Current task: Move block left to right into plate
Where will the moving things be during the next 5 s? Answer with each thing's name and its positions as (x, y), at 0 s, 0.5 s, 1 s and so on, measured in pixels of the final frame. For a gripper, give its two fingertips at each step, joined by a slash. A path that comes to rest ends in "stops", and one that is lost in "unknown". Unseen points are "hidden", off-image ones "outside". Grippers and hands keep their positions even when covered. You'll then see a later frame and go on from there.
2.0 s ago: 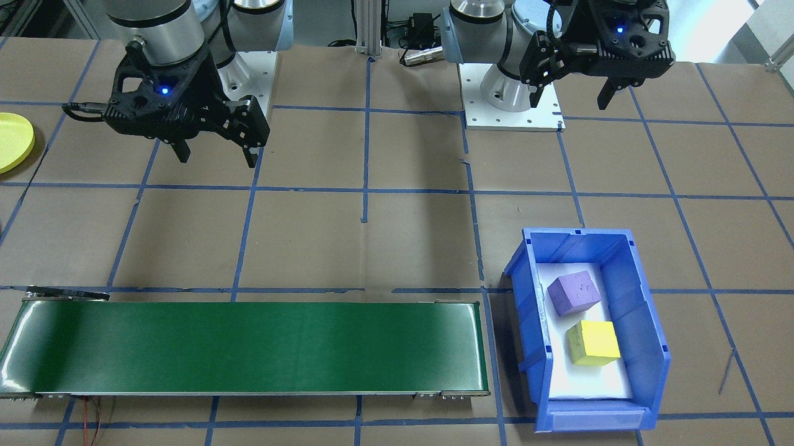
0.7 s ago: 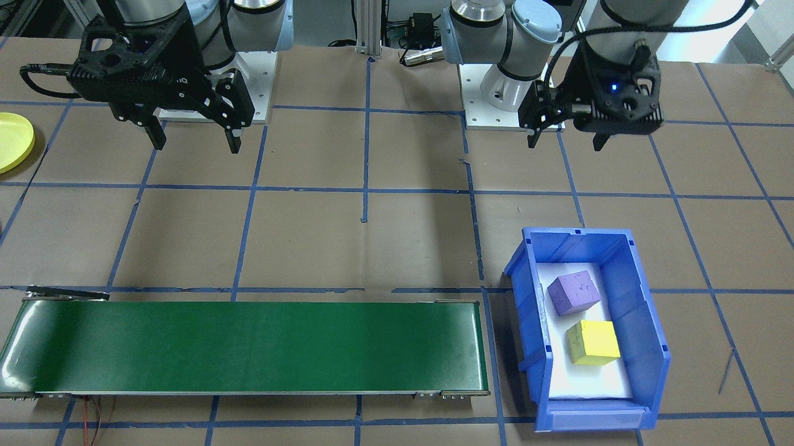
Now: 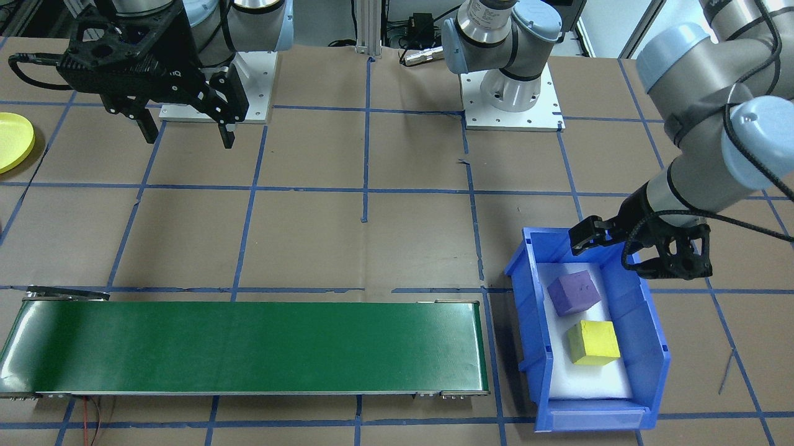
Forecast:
purple block: (574, 294) (574, 294) (574, 294) (576, 292) (585, 275) (554, 280) (505, 293) (479, 316) (454, 339) (433, 345) (414, 343)
left gripper: (151, 142)/(228, 147) (148, 147)/(224, 152) (144, 152)/(219, 156) (142, 156)/(215, 160) (148, 157)/(217, 161) (154, 151)/(220, 156) (159, 143)/(224, 149) (168, 147)/(224, 151) (178, 151)/(222, 154) (162, 163)/(212, 165) (133, 179)/(198, 179)
right gripper: (574, 251)/(630, 273) (570, 266)/(620, 285) (565, 280)/(609, 298) (562, 290)/(602, 307) (572, 269)/(613, 284) (538, 269)/(580, 285) (483, 278)/(528, 296) (455, 303)/(502, 320) (428, 329)/(477, 345) (447, 318)/(498, 335) (489, 289)/(541, 309)

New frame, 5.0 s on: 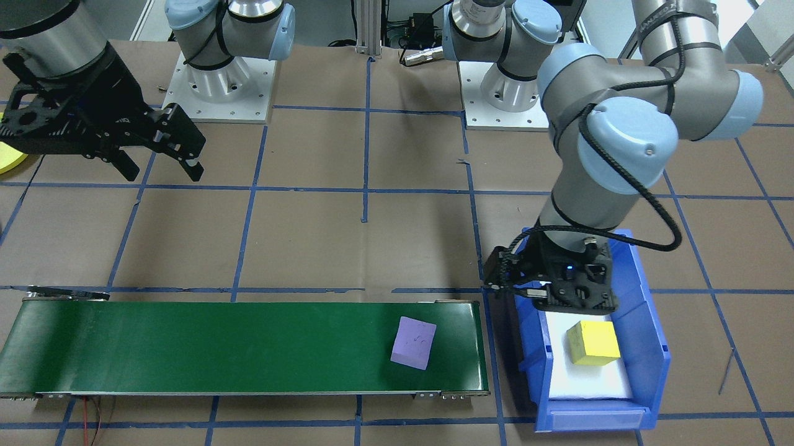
purple block: (413, 343) (393, 343) (373, 343) (353, 343) (332, 343) (312, 343) (291, 343) (271, 343) (251, 343) (232, 343) (213, 343)
yellow block: (593, 343) (593, 343) (593, 343) (593, 343) (592, 335) (591, 321) (576, 311) (520, 313) (475, 317) (464, 327) (452, 336)
left gripper: (131, 180)/(197, 180) (93, 224)/(149, 214) (56, 261)/(100, 245) (19, 282)/(52, 268) (7, 302)/(34, 288) (16, 321)/(42, 308) (26, 331)/(50, 318) (41, 317)/(63, 300) (54, 304)/(74, 286) (63, 298)/(83, 280) (72, 291)/(92, 275)
right gripper: (491, 287)/(543, 307) (536, 304)/(585, 329) (568, 319)/(615, 347) (566, 332)/(614, 356) (566, 329)/(613, 352) (567, 314)/(615, 336) (554, 304)/(601, 325) (498, 306)/(543, 326) (453, 307)/(498, 327) (443, 308)/(491, 326) (433, 309)/(483, 325)

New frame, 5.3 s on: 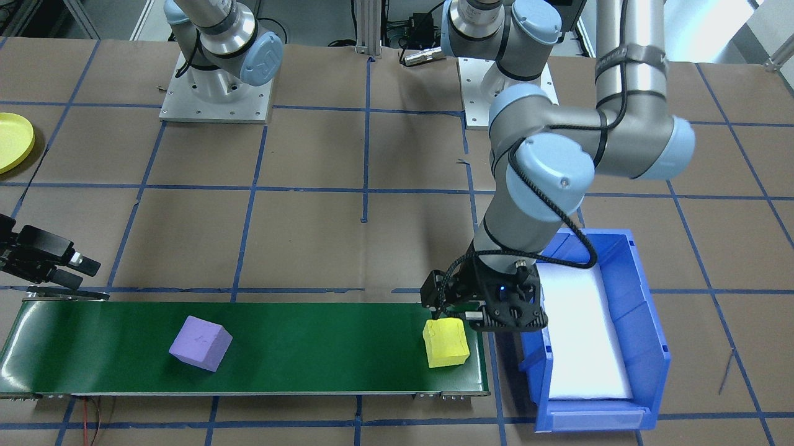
purple block: (201, 343) (179, 343) (165, 343) (152, 343) (141, 341) (140, 332) (124, 319) (65, 294) (6, 269) hidden hidden
yellow block: (445, 342) (426, 342) (407, 342) (389, 342) (371, 342) (354, 342) (336, 342) (316, 342) (296, 342) (277, 342) (257, 342)
left gripper: (77, 287)/(98, 271) (83, 291)/(104, 276) (100, 310)/(122, 301) (117, 329)/(140, 326) (128, 341)/(151, 342) (124, 331)/(143, 332) (122, 323)/(138, 325) outside outside outside outside
right gripper: (427, 310)/(479, 325) (476, 229)/(542, 230) (492, 189)/(558, 192) (508, 150)/(574, 153) (520, 121)/(586, 125) (520, 121)/(586, 125) (521, 122)/(587, 126) (524, 123)/(590, 127) (527, 125)/(594, 129) (524, 127)/(591, 133) (523, 128)/(590, 134)

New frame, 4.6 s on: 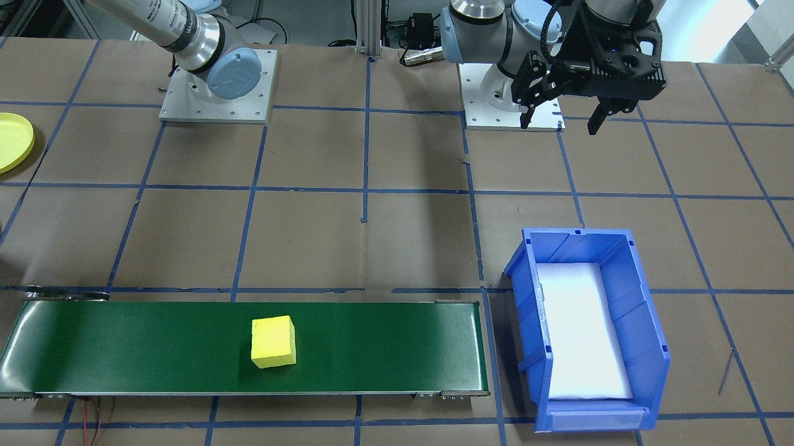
yellow block: (273, 342) (254, 341) (234, 341) (214, 341) (193, 341) (172, 341) (152, 341) (131, 341) (116, 341) hidden hidden
left gripper: outside outside outside outside outside outside (74, 341)/(124, 320) (94, 343)/(141, 324) (89, 343)/(145, 327) outside outside

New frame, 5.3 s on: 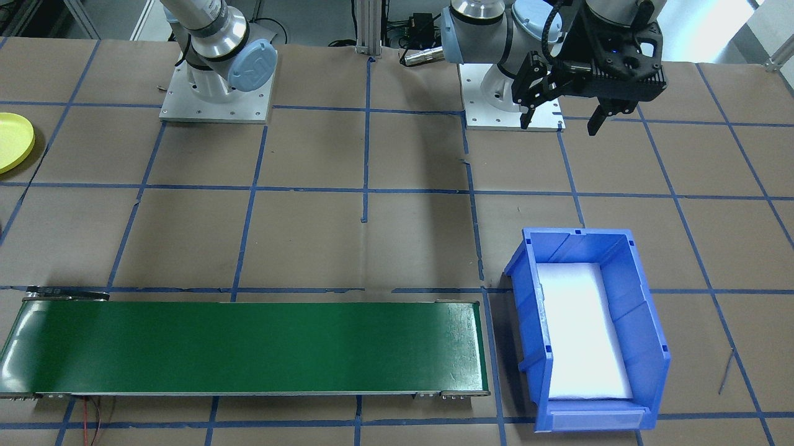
left gripper: outside outside outside outside outside outside outside outside (19, 78)/(46, 78) (95, 81)/(148, 81) (153, 89)/(225, 91)

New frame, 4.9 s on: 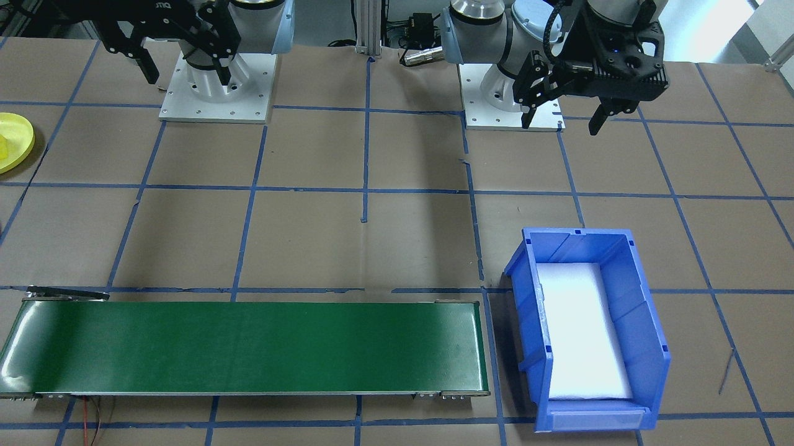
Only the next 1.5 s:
left gripper: (154, 83)/(226, 84) (150, 107)/(223, 112) (147, 132)/(221, 140) (145, 146)/(220, 156)

